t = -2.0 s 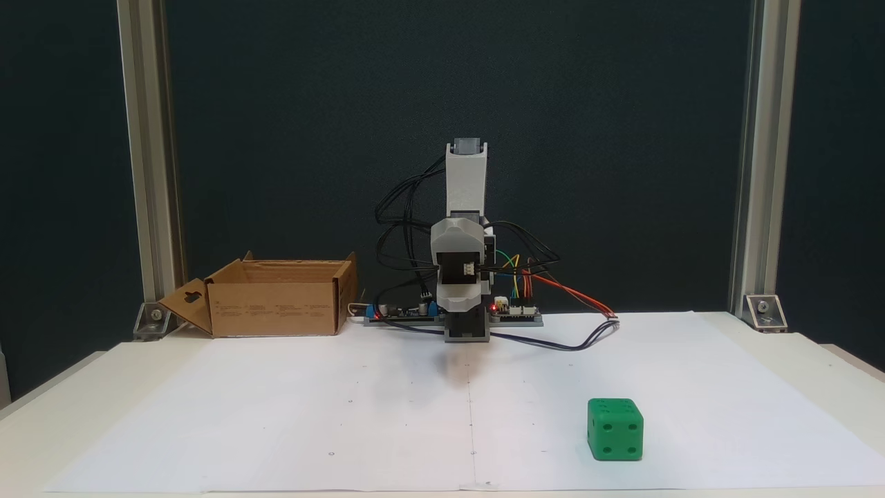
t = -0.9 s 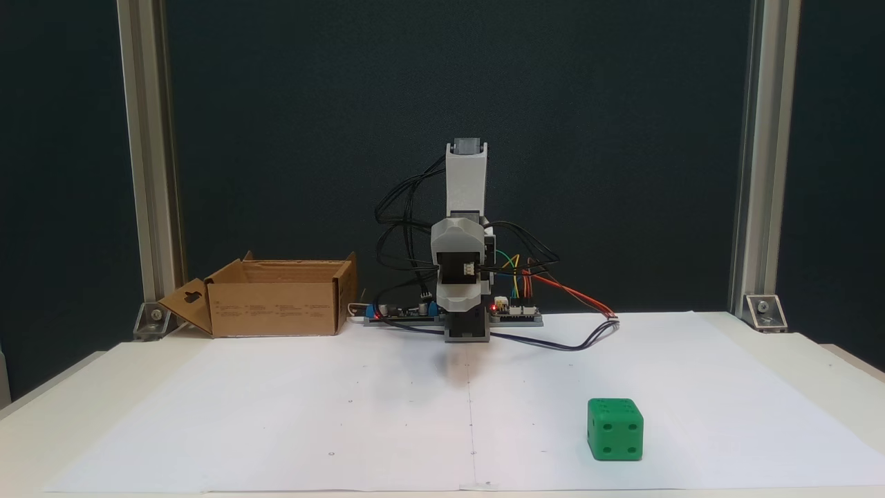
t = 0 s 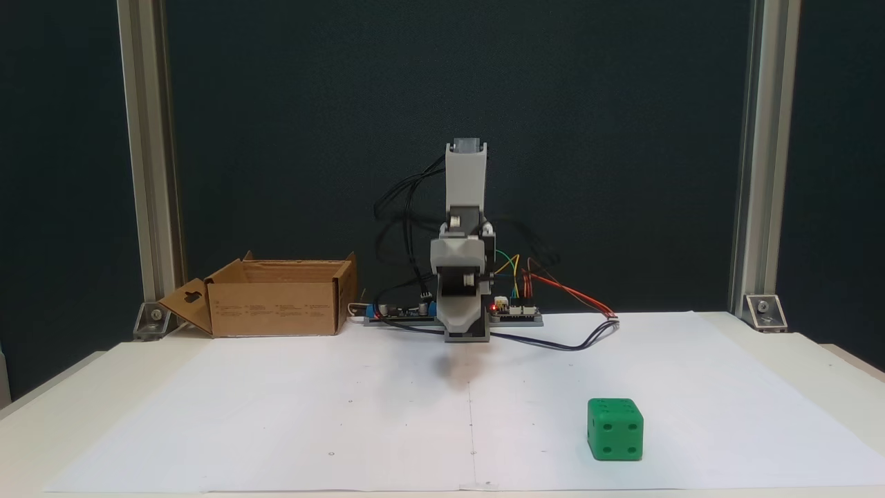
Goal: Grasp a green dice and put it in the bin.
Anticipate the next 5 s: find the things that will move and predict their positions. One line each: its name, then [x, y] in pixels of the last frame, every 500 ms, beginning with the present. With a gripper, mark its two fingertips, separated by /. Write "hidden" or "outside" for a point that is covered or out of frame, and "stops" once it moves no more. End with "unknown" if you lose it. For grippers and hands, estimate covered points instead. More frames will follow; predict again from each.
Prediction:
gripper: [461, 247]/[464, 304] [461, 224]/[465, 273] [492, 297]/[493, 297] [526, 283]/[525, 277] [599, 271]/[588, 272] [616, 309]/[603, 304] [613, 328]/[608, 317] [625, 327]/[617, 316] [623, 351]/[615, 335] [619, 377]/[612, 356] [625, 386]/[618, 365]

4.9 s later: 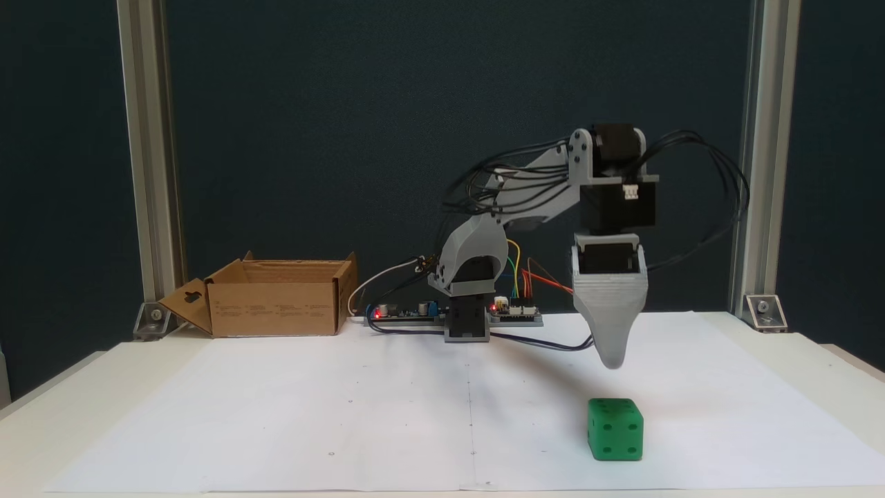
green dice: [615, 429] [615, 429] [615, 429] [615, 429] [615, 429] [615, 429] [614, 426] [611, 420] [608, 414] [569, 379] [477, 300]
gripper: [625, 382]/[617, 361] [625, 393]/[618, 370] [622, 416]/[615, 388] [625, 437]/[617, 406] [625, 458]/[618, 423] [624, 461]/[617, 426] [628, 477]/[620, 440] [626, 470]/[621, 445] [622, 465]/[619, 447] [592, 410]/[592, 395] [476, 333]/[489, 332]

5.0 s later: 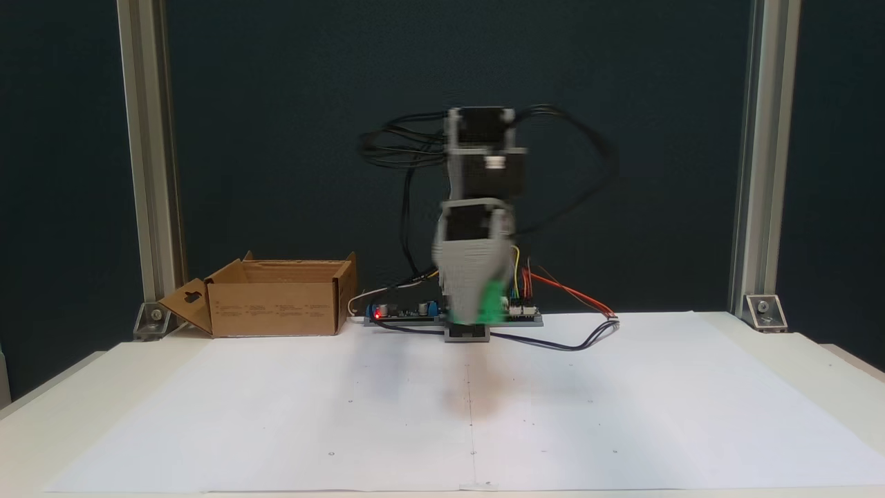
green dice: [477, 300] [354, 257] [296, 246] [280, 270] hidden hidden hidden hidden hidden hidden hidden
gripper: [476, 333]/[489, 332] [319, 273]/[342, 278] [275, 252]/[297, 257] [253, 281]/[274, 285] [253, 287]/[279, 290] [242, 241]/[275, 252] [239, 201]/[278, 218] [393, 223]/[415, 239] [493, 233]/[491, 263] [461, 274]/[467, 314] [464, 240]/[470, 298]

